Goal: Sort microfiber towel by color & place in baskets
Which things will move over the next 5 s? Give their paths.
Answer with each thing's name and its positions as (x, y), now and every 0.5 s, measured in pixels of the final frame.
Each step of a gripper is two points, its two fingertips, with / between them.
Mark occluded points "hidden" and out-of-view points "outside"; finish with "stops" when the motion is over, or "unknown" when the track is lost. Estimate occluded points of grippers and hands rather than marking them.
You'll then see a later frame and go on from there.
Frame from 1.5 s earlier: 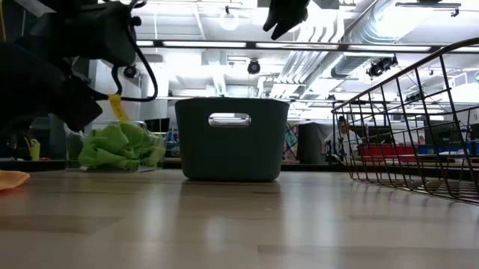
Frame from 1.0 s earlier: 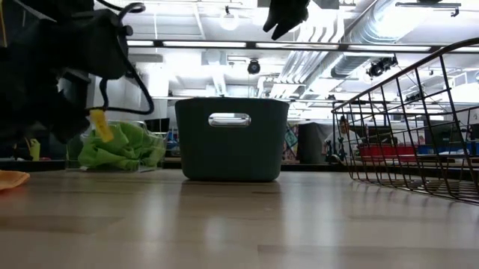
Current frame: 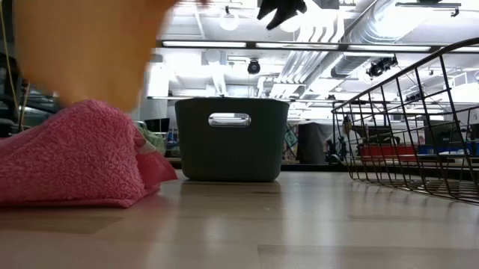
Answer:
orange microfiber towel: (88, 36) (156, 57) (224, 78) (244, 103) (234, 133) (226, 141) stops
robot's left gripper: outside outside (245, 14)/(245, 14) (271, 52)/(271, 52) (225, 99)/(225, 99) (209, 135)/(209, 135) (225, 116)/(229, 113) (216, 76)/(223, 64) (198, 19)/outside (143, 50)/(129, 24) (126, 156)/(92, 149)
robot's right gripper: (259, 22)/(269, 30) outside outside outside outside outside outside outside/(293, 8) outside/(283, 14) outside/(270, 11) outside

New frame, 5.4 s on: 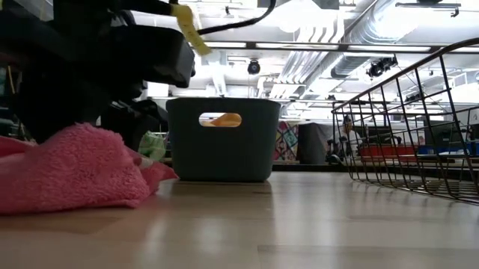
fluffy pink towel: (73, 173) (120, 112) (242, 9) (332, 31) (422, 54) (419, 97) (416, 127) stops
robot's left gripper: (119, 212)/(88, 221) (180, 103)/(179, 102) outside outside (414, 33)/(422, 26) (402, 40)/(424, 17) (333, 39)/(344, 16) (324, 74)/(335, 57) (340, 84)/(341, 84) (394, 9)/(394, 9) outside

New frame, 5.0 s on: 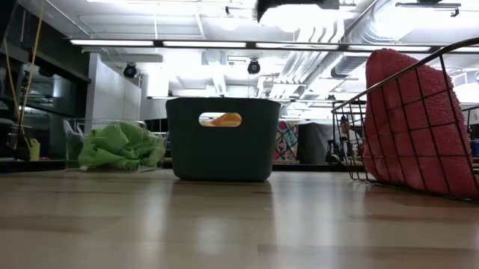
fluffy pink towel: (418, 126) (418, 126) (421, 136) (424, 149) (425, 165) stops
robot's right gripper: outside (413, 24)/(414, 26) (384, 58)/(384, 58) (405, 108)/(405, 108) (443, 153)/(443, 153) (407, 20)/(407, 22) outside outside outside stops

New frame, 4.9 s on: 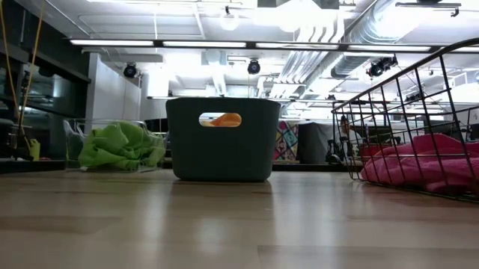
pink waffle-weave towel: hidden (458, 52) (397, 40) (291, 51) (214, 86) (237, 122) (259, 158) (270, 174) (234, 110) (198, 46) (191, 15)
orange microfiber towel: hidden hidden (404, 97) (336, 110) (246, 132) (248, 158) (249, 183) (250, 203) (249, 202) stops
robot's left gripper: outside outside outside outside outside outside (139, 5)/(139, 5) (134, 1)/(134, 1) (134, 1)/(134, 1) (142, 7)/(142, 7) (147, 10)/(147, 10)
robot's right gripper: outside outside outside outside outside (259, 39)/(272, 62) (281, 131)/(302, 134) (272, 154)/(297, 159) (270, 119)/(272, 120) outside outside

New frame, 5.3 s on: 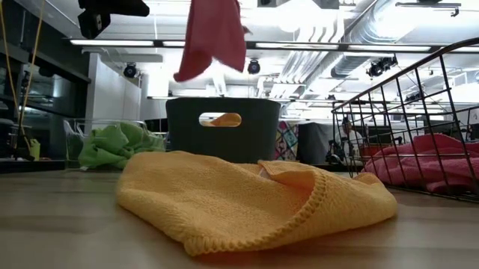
pink waffle-weave towel: (213, 26) (291, 42) (368, 58) (431, 75) (436, 96) (440, 116) (443, 129) stops
orange microfiber towel: (247, 200) (247, 200) (247, 200) (247, 200) (247, 200) (247, 200) (247, 200) (247, 200) (246, 198) (235, 142) (240, 24)
robot's left gripper: (149, 12)/(149, 12) (151, 14)/(151, 14) (157, 23)/(157, 23) (162, 14)/(162, 14) (170, 12)/(170, 12) (179, 0)/(179, 0) outside (238, 33)/(227, 8) (208, 178)/(192, 187) (202, 147)/(202, 147) outside
robot's right gripper: outside outside outside outside (475, 87)/(475, 87) outside (428, 10)/(424, 47) (390, 11)/(399, 45) (377, 17)/(391, 48) (372, 19)/(388, 48) (351, 18)/(369, 45)

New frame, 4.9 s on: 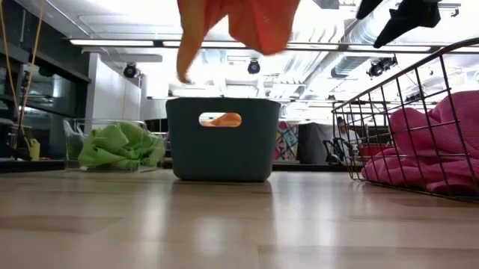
orange microfiber towel: (238, 16) (245, 56) (233, 95) (219, 116) (220, 129) hidden (221, 140) stops
robot's left gripper: outside (239, 22)/(239, 22) (219, 69)/(219, 69) (213, 91)/(213, 91) (234, 120)/(234, 120) (233, 133)/(233, 133) (232, 137)/(233, 137) (229, 71)/(232, 60) (196, 43)/(198, 25) (154, 69)/(154, 48) (140, 84)/(140, 70)
robot's right gripper: (358, 22)/(376, 48) (339, 14)/(357, 41) (339, 15)/(355, 40) (330, 23)/(350, 45) (318, 29)/(341, 50) (319, 30)/(341, 50) (318, 38)/(339, 56) (317, 40)/(338, 56) (312, 35)/(332, 54) (299, 18)/(316, 42) (305, 14)/(323, 44)

